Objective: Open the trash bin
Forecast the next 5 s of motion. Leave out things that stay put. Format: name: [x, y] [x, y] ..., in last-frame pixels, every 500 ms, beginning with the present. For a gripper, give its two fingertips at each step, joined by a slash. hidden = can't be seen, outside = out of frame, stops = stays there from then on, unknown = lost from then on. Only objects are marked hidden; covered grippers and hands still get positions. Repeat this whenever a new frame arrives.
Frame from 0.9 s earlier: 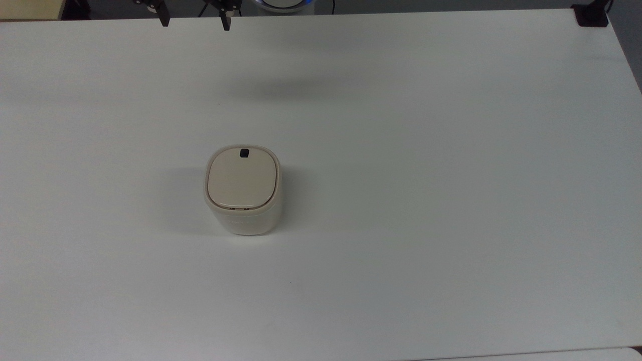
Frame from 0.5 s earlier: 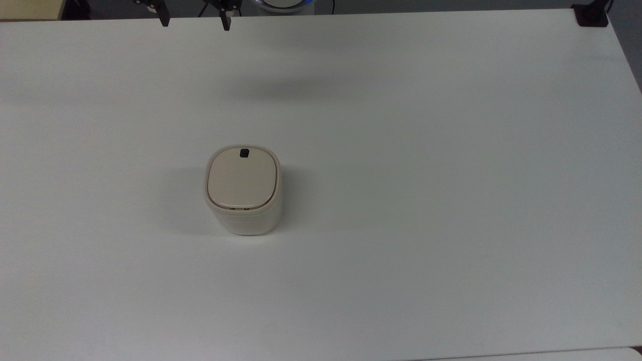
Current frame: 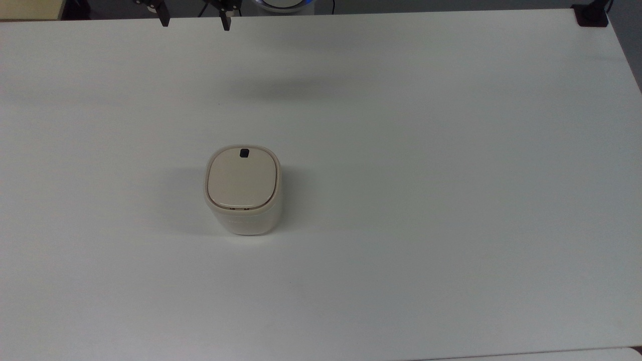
gripper: [171, 26]/[225, 29] [171, 26]/[225, 29] [171, 26]/[225, 29] [170, 24]/[224, 27] [169, 25]/[223, 29] [177, 35]/[225, 37] [209, 87]/[210, 87] [238, 122]/[239, 122] [255, 145]/[255, 145] [261, 159]/[261, 159] [259, 161]/[259, 161]

